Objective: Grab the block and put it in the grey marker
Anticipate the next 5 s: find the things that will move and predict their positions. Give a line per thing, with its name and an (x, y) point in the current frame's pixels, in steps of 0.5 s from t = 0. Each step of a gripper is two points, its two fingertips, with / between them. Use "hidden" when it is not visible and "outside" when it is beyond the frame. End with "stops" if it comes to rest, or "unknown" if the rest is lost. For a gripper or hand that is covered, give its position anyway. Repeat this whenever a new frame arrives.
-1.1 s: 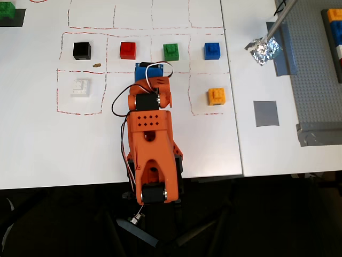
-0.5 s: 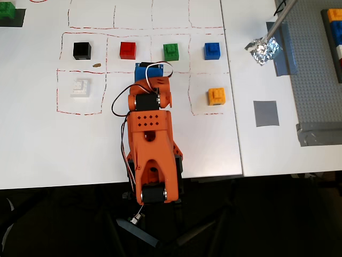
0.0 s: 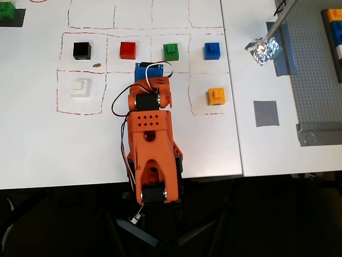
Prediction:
gripper: (147, 69)/(147, 69) (147, 69)/(147, 69) (147, 69)/(147, 69) (142, 70)/(142, 70) (139, 62)/(140, 62) (157, 58)/(176, 56) (162, 58)/(193, 54) (165, 63)/(194, 60) (169, 62)/(182, 60) (168, 53)/(182, 52) (197, 69)/(213, 71)

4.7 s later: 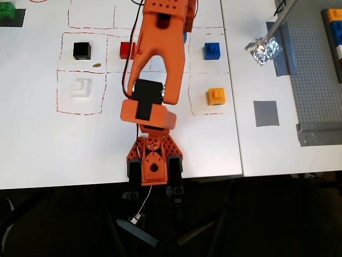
gripper: (168, 56)/(183, 55) (217, 80)/(233, 82) (254, 104)/(269, 106) (264, 116)/(280, 114) (265, 120)/(280, 118) (253, 128)/(280, 123) (215, 100)/(251, 101) (163, 81)/(181, 79) (153, 39)/(153, 39) (148, 66)/(148, 66) (144, 62)/(144, 62)

